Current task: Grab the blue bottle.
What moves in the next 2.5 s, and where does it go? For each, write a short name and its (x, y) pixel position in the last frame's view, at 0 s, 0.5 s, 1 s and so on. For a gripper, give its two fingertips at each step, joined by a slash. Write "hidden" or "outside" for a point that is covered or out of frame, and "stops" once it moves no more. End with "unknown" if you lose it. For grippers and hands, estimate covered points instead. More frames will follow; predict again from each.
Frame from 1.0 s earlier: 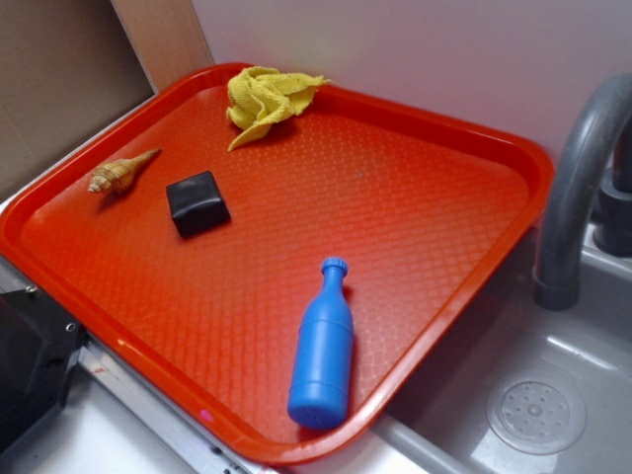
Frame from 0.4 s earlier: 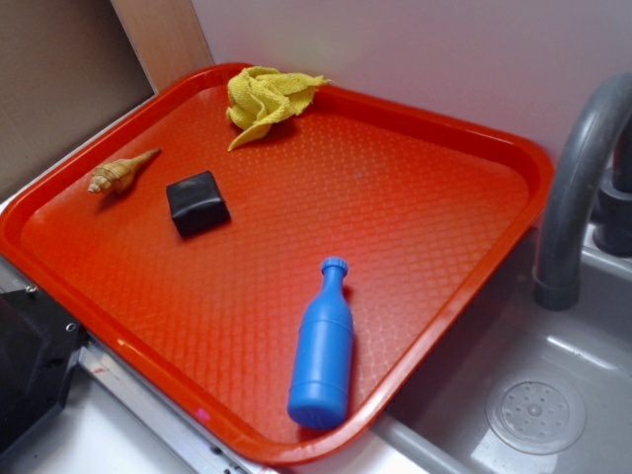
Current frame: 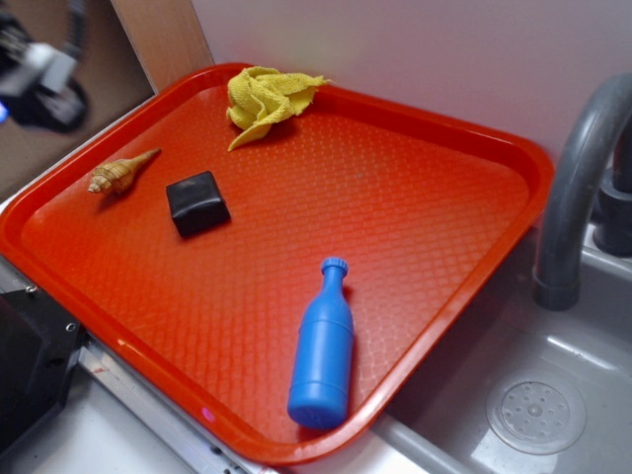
blue plastic bottle: (323, 354) (323, 354) (323, 354) (328, 357) (337, 360) (319, 356)
robot's right gripper: (32, 95)/(95, 99) (205, 210)/(292, 211) (309, 292)/(403, 298) (333, 325)/(425, 336) (340, 333)/(414, 344) (317, 321)/(384, 341)

